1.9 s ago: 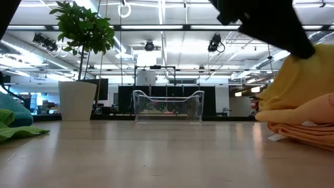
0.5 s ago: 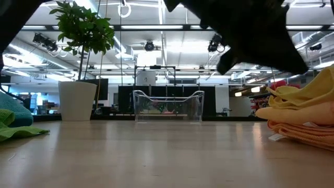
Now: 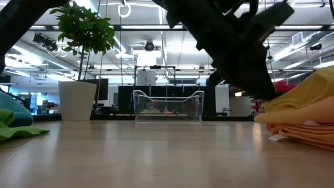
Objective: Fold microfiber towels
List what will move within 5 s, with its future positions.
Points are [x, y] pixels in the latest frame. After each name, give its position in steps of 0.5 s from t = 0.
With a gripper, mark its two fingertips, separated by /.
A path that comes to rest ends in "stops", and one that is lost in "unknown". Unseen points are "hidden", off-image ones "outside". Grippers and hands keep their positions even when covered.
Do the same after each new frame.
green microfiber towel: [8, 128] [8, 128] [8, 128] [8, 128] [9, 128] [58, 113] [145, 87] [136, 101] [112, 119] [112, 120] [117, 115]
robot's left gripper: [276, 98]/[277, 98] [158, 28]/[157, 27] [56, 37]/[49, 32] [39, 119]/[27, 114] [32, 141]/outside [71, 87]/[70, 86] outside [79, 62]/[79, 61] [35, 110]/[35, 109] [37, 110]/[37, 109] [40, 111]/[40, 110]
robot's right gripper: outside outside [234, 11]/[233, 24] [145, 56]/[154, 71] [143, 51]/[154, 66] [169, 46]/[175, 60] outside/[214, 8] [205, 49]/[211, 58] [141, 86]/[149, 93] [125, 100]/[132, 107] [120, 91]/[121, 92]

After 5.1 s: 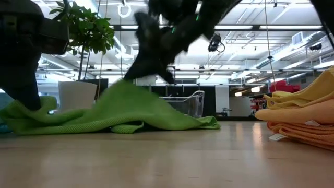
green microfiber towel: [118, 113] [156, 73] [156, 48] [134, 94] [144, 96] [145, 98] [145, 98] [152, 102] [168, 112] [180, 121] [182, 123]
robot's left gripper: [38, 110]/[39, 109] [105, 29]/[106, 29] [93, 34]/[94, 33] [42, 82]/[50, 74] [71, 63]/[54, 61] [79, 108]/[60, 110] [72, 121]/[60, 123] [83, 94]/[83, 94] [115, 87]/[115, 87] [134, 82]/[133, 83] [98, 95]/[79, 94]
robot's right gripper: [126, 79]/[126, 79] [179, 9]/[179, 9] outside [164, 1]/[164, 1] [161, 12]/[161, 12] [159, 16]/[159, 16] [159, 15]/[159, 15] [182, 11]/[182, 11] [231, 71]/[231, 71] [243, 78]/[245, 80] [237, 53]/[246, 65]

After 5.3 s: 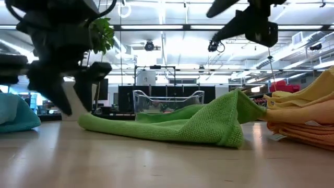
green microfiber towel: [183, 123] [183, 123] [183, 123] [183, 123] [182, 124] [182, 125] [169, 114] [160, 121] [157, 124] stops
robot's left gripper: [92, 111]/[73, 115] [96, 127]/[79, 132] [88, 132]/[86, 132] [89, 131]/[88, 131] [89, 131]/[89, 131] [90, 130]/[90, 131] [104, 101]/[104, 101] [100, 97]/[100, 97] [96, 98]/[96, 98] stops
robot's right gripper: [209, 20]/[217, 41] [186, 34]/[193, 57] [174, 100]/[180, 109] [233, 103]/[229, 107] [217, 111]/[213, 112] [234, 131]/[231, 130] [279, 119]/[278, 119] [258, 77]/[252, 81] [146, 83]/[161, 95] [141, 119]/[158, 124] [149, 108]/[165, 113]

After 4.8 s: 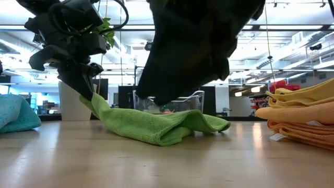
green microfiber towel: [157, 124] [156, 124] [157, 88] [158, 52] [164, 30] [162, 32] [165, 66] [171, 112] [178, 123] stops
robot's left gripper: [94, 99]/[94, 99] [95, 99]/[94, 99] [100, 97]/[100, 97] [131, 2]/[131, 2] outside outside outside [113, 97]/[115, 92] [122, 81]/[125, 70] [124, 86]/[114, 81] [149, 119]/[138, 121]
robot's right gripper: [144, 96]/[160, 103] [157, 131]/[172, 135] [180, 149]/[184, 149] [196, 28]/[196, 28] [217, 5]/[217, 5] outside outside [208, 86]/[209, 86] [213, 81]/[220, 87] [254, 74]/[242, 78] [255, 100]/[237, 98]

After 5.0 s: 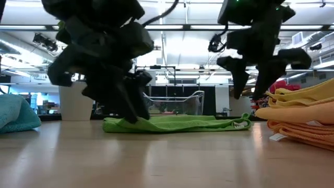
green microfiber towel: [176, 124] [176, 124] [173, 117] [170, 110] [170, 110] [176, 121] stops
robot's left gripper: [149, 119]/[138, 121] [144, 125]/[133, 127] [140, 123]/[139, 123] [134, 70]/[134, 70] [117, 75]/[117, 75] [116, 111]/[115, 111] [112, 86]/[108, 80] [123, 115]/[123, 115] [118, 121]/[118, 121] [124, 110]/[124, 110] [126, 108]/[126, 108]
robot's right gripper: [255, 100]/[237, 98] [254, 118]/[236, 115] [247, 116]/[244, 116] [225, 92]/[224, 92] [227, 90]/[227, 90] [242, 113]/[242, 113] [246, 117]/[246, 117] [245, 117]/[245, 116] [250, 126]/[250, 126] [239, 114]/[238, 114] [231, 94]/[228, 98]

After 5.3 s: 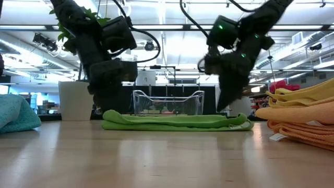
green microfiber towel: [176, 123] [179, 122] [174, 122] [173, 122] [167, 121] [142, 124] [137, 124] [142, 124] [145, 124] [143, 125] [124, 128]
robot's left gripper: [121, 122]/[121, 122] [124, 129]/[124, 129] [131, 96]/[131, 96] [118, 127]/[118, 127] [111, 128]/[111, 128] [78, 124]/[77, 123] [106, 90]/[106, 90] [86, 125]/[86, 125] [116, 76]/[115, 76] [84, 127]/[84, 127] [71, 69]/[70, 68]
robot's right gripper: [218, 110]/[218, 110] [214, 111]/[214, 111] [211, 116]/[211, 116] [216, 131]/[216, 131] [221, 128]/[221, 128] [217, 102]/[217, 102] [179, 116]/[179, 116] [193, 129]/[193, 129] [178, 82]/[178, 82] [139, 129]/[139, 129] [175, 97]/[175, 97]

